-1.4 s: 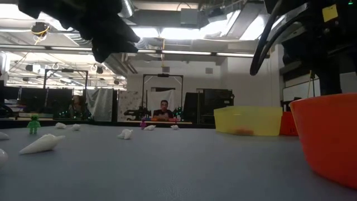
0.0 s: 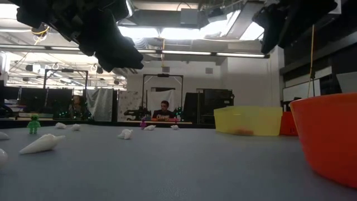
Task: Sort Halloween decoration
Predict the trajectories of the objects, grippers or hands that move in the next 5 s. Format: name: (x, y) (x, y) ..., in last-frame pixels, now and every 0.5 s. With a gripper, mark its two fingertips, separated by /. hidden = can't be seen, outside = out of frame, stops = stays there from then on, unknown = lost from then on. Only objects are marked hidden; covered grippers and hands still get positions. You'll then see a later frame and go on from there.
robot's left gripper: (145, 67)/(143, 60) (148, 73)/(148, 63) (140, 85)/(139, 78) (134, 120)/(132, 119) (133, 125)/(131, 126) (133, 134)/(131, 134) (132, 136)/(129, 136) (131, 136)/(129, 136) stops

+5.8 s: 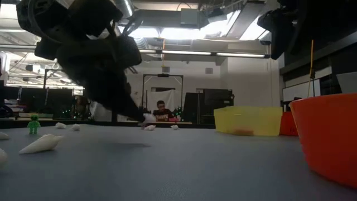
small white ghost figure: (148, 118) (178, 65) hidden hidden hidden hidden hidden hidden hidden hidden hidden
robot's left gripper: (144, 122)/(144, 121) (180, 65)/(180, 61) outside outside outside outside outside outside (333, 4)/outside (191, 6)/outside (112, 43)/(113, 39)
robot's right gripper: (290, 57)/(273, 61) (297, 32)/(279, 39) (301, 10)/(283, 21) (300, 3)/(283, 14) (300, 3)/(283, 14) (300, 4)/(283, 14) (300, 4)/(283, 14) (300, 4)/(283, 15) (301, 4)/(284, 15) stops

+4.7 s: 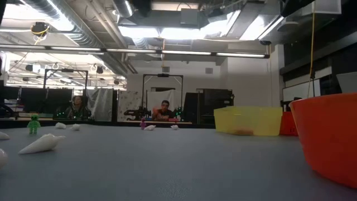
green toy figure: (34, 124) (34, 124) (34, 124) (34, 124) (34, 124) (34, 124) (34, 124) (34, 124) (35, 124) (45, 119) (103, 80)
robot's left gripper: (149, 19)/(152, 10) (84, 63)/(85, 60) (24, 99)/(23, 96) (27, 107)/(29, 107) (42, 107)/(45, 106) (44, 106)/(42, 105) (45, 112)/(42, 112) (36, 126)/(34, 126) (37, 126)/(36, 127) (37, 126)/(37, 126) (105, 91)/(105, 90)
robot's right gripper: (301, 7)/(284, 17) (301, 7)/(284, 17) (301, 7)/(284, 17) (301, 7)/(284, 17) (301, 7)/(284, 17) (301, 7)/(284, 17) (301, 8)/(285, 18) (301, 8)/(285, 18) (301, 8)/(285, 18) (300, 29)/(284, 35) (265, 38)/(252, 43)

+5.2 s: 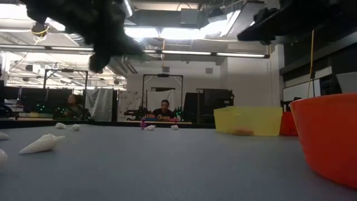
green toy figure: (139, 56) (157, 30) (155, 22) (153, 13) (152, 10) (152, 11) (156, 17) (183, 47) (256, 72) (310, 88) (320, 90)
robot's left gripper: (142, 57)/(142, 56) (156, 31)/(156, 29) (158, 21)/(158, 19) (157, 9)/(157, 7) (157, 9)/(158, 7) (157, 10)/(158, 6) (156, 19)/(157, 4) (156, 22)/(157, 6) (155, 25)/(156, 9) stops
robot's right gripper: (251, 34)/(239, 39) (202, 7)/(202, 7) (165, 10)/(168, 10) (152, 11)/(156, 10) (153, 11)/(155, 10) (153, 11)/(155, 11) (154, 18)/(155, 17) (184, 50)/(183, 49) (257, 78)/(254, 78) (325, 94)/(318, 95) (327, 94)/(319, 95)

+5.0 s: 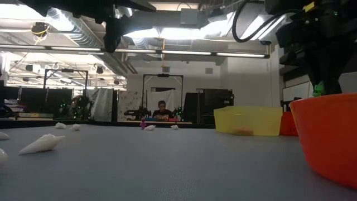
robot's left gripper: (155, 26)/(157, 11) (155, 26)/(157, 11) (155, 26)/(157, 11) (149, 45)/(152, 32) (151, 74)/(158, 68) (147, 97)/(153, 94) (147, 110)/(151, 110) (145, 110)/(150, 110) (144, 112)/(148, 112) (144, 123)/(148, 125) (144, 123)/(147, 124)
robot's right gripper: (327, 94)/(319, 95) (334, 92)/(313, 96) (334, 92)/(313, 96) (334, 92)/(312, 96) (328, 91)/(307, 95) (327, 91)/(307, 95) (326, 91)/(306, 95) (326, 91)/(306, 95) (322, 90)/(302, 94) stops

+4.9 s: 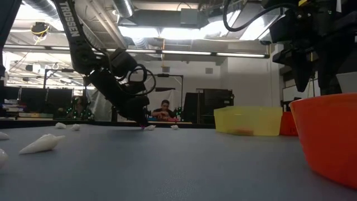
purple toy figure: (143, 124) (143, 124) (157, 112) (170, 99) (198, 83) (237, 74) (244, 84) hidden hidden hidden hidden
robot's left gripper: (144, 123)/(148, 124) (146, 124)/(147, 124) (146, 124)/(147, 124) (162, 112)/(162, 112) (196, 72)/(197, 72) (238, 72)/(239, 71) (246, 81)/(248, 81) (243, 83)/(250, 80) (243, 83)/(251, 80) (242, 78)/(250, 75) (217, 54)/(223, 49)
robot's right gripper: (320, 90)/(300, 94) (320, 90)/(300, 94) (320, 90)/(300, 94) (320, 90)/(300, 94) (320, 90)/(300, 94) (316, 89)/(297, 93) (314, 89)/(295, 93) (314, 88)/(295, 92) (314, 88)/(295, 92) (313, 89)/(295, 92) (269, 85)/(261, 83)

